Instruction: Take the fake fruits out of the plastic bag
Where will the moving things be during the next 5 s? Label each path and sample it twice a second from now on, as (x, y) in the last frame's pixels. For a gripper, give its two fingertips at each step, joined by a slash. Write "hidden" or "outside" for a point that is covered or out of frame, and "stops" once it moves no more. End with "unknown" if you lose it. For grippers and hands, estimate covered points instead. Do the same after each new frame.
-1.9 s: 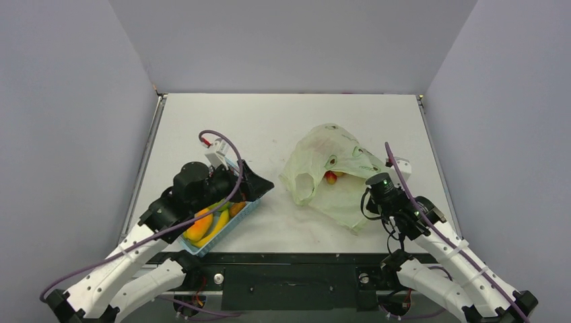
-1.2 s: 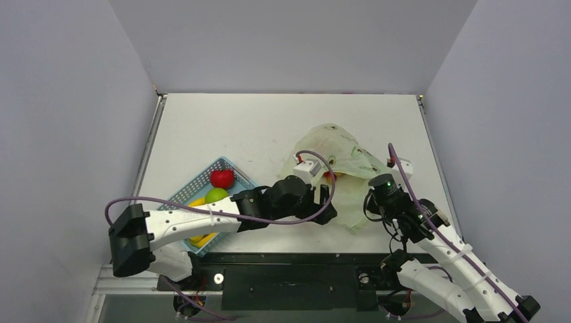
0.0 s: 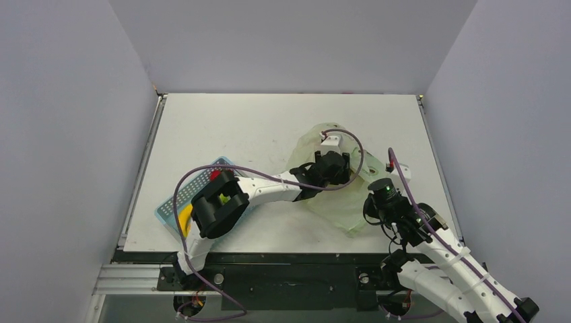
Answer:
bunch of small red fruits: (341, 170) (343, 167) (343, 167) (343, 175) (337, 183) (346, 186) (339, 201) (334, 206) (328, 203) stops
robot's left gripper: (334, 170)/(348, 171) (332, 165)/(344, 167) (335, 170)/(343, 172) (340, 168)/(349, 170) (340, 170)/(348, 172) (345, 170)/(353, 172) (338, 190)/(345, 191) (334, 192)/(340, 193) (330, 190)/(336, 191) stops
robot's right gripper: (369, 202)/(371, 203) (368, 202)/(370, 202) (368, 202)/(370, 202) (369, 198)/(371, 199) (375, 194)/(377, 194) (374, 193)/(376, 193) (372, 186)/(374, 187) (369, 179)/(387, 184) (348, 170)/(367, 177) (329, 168)/(342, 181) (313, 161)/(317, 167)

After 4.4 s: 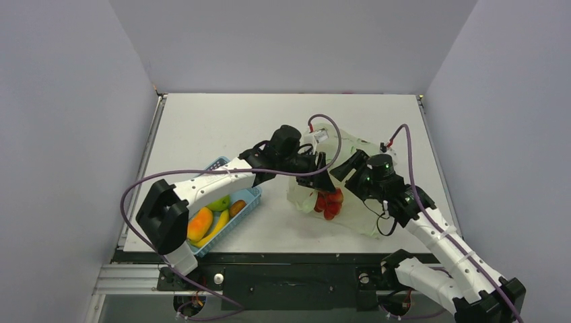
pale green plastic bag: (340, 181) (344, 181) (342, 181) (336, 180) (338, 180) (340, 177) (337, 170) (337, 170) (340, 172) (340, 173) (340, 179)
bunch of small red fruits: (328, 203) (329, 205) (326, 209) (320, 208) (323, 204) (316, 198) (292, 174) (261, 168) (240, 182) (231, 195) (229, 196)
green apple: (218, 200) (218, 200) (218, 200) (218, 200) (218, 200) (218, 200) (218, 200) (218, 200) (215, 201) (204, 208) (203, 206)
robot's left gripper: (329, 189)/(335, 190) (329, 189)/(334, 191) (327, 194)/(333, 197) (322, 196)/(329, 201) (327, 191)/(333, 197) (327, 200)/(332, 207) (289, 156)/(297, 160) (245, 155)/(254, 157) (229, 166)/(239, 167) (220, 194)/(230, 193) (200, 187)/(226, 184)
robot's right gripper: (332, 171)/(345, 183) (313, 160)/(320, 170) (309, 154)/(309, 155) (306, 151)/(306, 152) (306, 133)/(306, 134) (314, 129)/(315, 131) (326, 154)/(327, 155) (338, 163)/(339, 164) (339, 165)/(340, 166) (335, 162)/(337, 163) (312, 147)/(315, 148)

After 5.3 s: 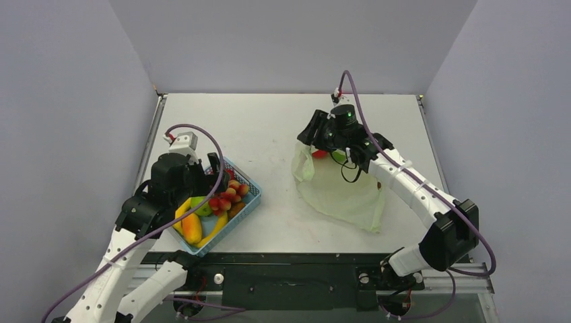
pale green plastic bag: (340, 183) (338, 180) (341, 178) (339, 177) (337, 176) (334, 172) (331, 169) (333, 165) (337, 164) (340, 164) (342, 165)
bumpy green fruit: (340, 155) hidden hidden hidden hidden hidden hidden hidden hidden hidden (319, 172)
robot's left gripper: (201, 178)/(230, 175) (264, 182)/(280, 187) (328, 200)/(346, 216) (329, 196)/(353, 211) (329, 197)/(344, 205) (329, 183)/(343, 187) (321, 168)/(343, 170) (313, 158)/(339, 161) (317, 152)/(331, 154) (321, 157)/(335, 162) (321, 188)/(333, 194)
robot's right gripper: (299, 138)/(310, 141) (323, 151)/(342, 151) (378, 195)/(402, 203) (374, 201)/(384, 204) (369, 195)/(371, 195) (361, 185)/(363, 186) (361, 185)/(363, 186) (361, 187)/(362, 187) (360, 189)/(362, 190) (361, 195)/(363, 195) (366, 192)/(368, 192)

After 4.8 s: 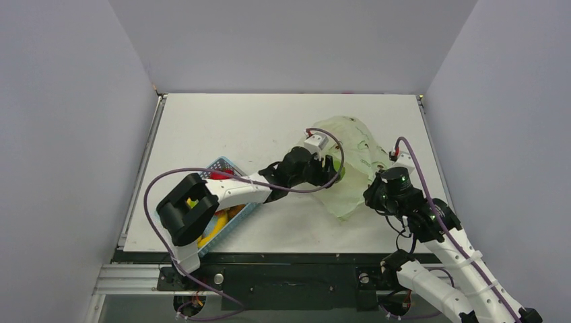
bumpy green fruit: (335, 170) (291, 177) (246, 184) (189, 193) (194, 207) (206, 222) stops
robot's left gripper: (325, 171)/(338, 176) (313, 201)/(322, 209) (243, 193)/(260, 197) (177, 202)/(194, 194) (175, 212)/(193, 200) (169, 212)/(195, 196) (208, 196)/(233, 191) (265, 195)/(288, 197) (280, 179)/(303, 176) (307, 168)/(308, 168) (308, 151)/(309, 151)
robot's right gripper: (364, 193)/(366, 194) (369, 191)/(371, 191) (369, 191)/(371, 191) (367, 190)/(369, 191) (366, 190)/(368, 190) (366, 190)/(368, 191) (365, 189)/(367, 190) (355, 188)/(357, 188) (357, 191)/(359, 192) (362, 194)/(368, 196) (369, 159)/(393, 161)

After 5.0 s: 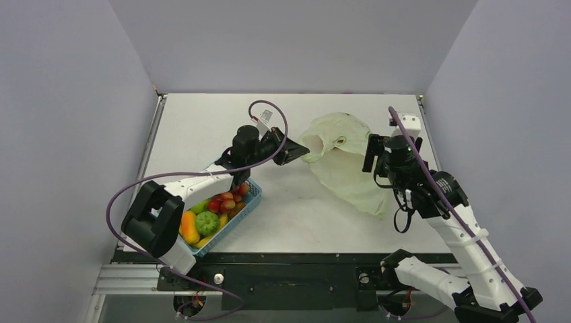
pale green plastic bag: (348, 161) (344, 158) (338, 162) (328, 167) (323, 170) (322, 169) (320, 171) (319, 175) (323, 179) (333, 181) (339, 183)
round red fruit: hidden hidden hidden (320, 139) (320, 139) (320, 140) (318, 142) (318, 152) (329, 159) (340, 161) hidden
robot's left gripper: (308, 150)/(308, 150) (301, 136)/(301, 135) (295, 138)/(295, 137) (283, 151)/(287, 144) (279, 174)/(294, 177) (294, 175)/(315, 180) (302, 162)/(322, 164) (306, 158)/(326, 160) (312, 160)/(328, 160) (320, 161)/(330, 161) (317, 166)/(321, 166)
robot's right gripper: (368, 156)/(393, 157) (338, 165)/(354, 145) (343, 145)/(350, 131) (343, 128)/(344, 126) (338, 136)/(339, 134) (332, 137)/(334, 136) (326, 143)/(327, 142) (328, 143)/(329, 141) (330, 150)/(331, 148) (337, 156)/(339, 154) (358, 171)/(359, 170)

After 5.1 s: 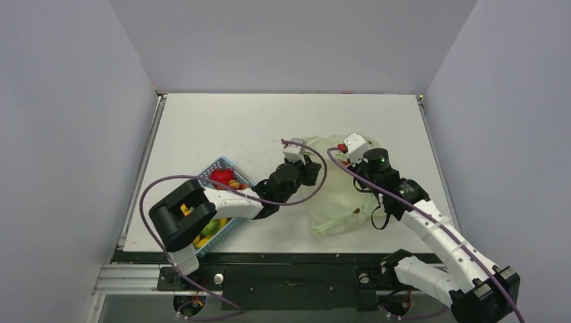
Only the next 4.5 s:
pale green plastic bag: (341, 183) (334, 188) (329, 202) (332, 204) (334, 205) (335, 207) (336, 208) (336, 208) (343, 199) (350, 181)
round red fruit: hidden hidden (303, 220) (324, 213) (325, 212) (324, 210) (323, 206) (320, 204) (298, 190) (244, 173)
robot's left gripper: (317, 164)/(320, 164) (315, 171)/(327, 174) (316, 179)/(333, 182) (321, 191)/(338, 195) (332, 198)/(349, 204) (320, 203)/(338, 213) (317, 210)/(334, 220) (313, 206)/(330, 216) (295, 187)/(314, 197) (232, 173)/(254, 175)
robot's right gripper: (360, 169)/(362, 167) (338, 169)/(339, 168) (333, 189)/(334, 188) (339, 191)/(340, 190) (340, 193)/(342, 191) (343, 195)/(344, 193) (342, 195)/(344, 193) (343, 194)/(344, 193) (350, 184)/(351, 183) (360, 161)/(362, 161)

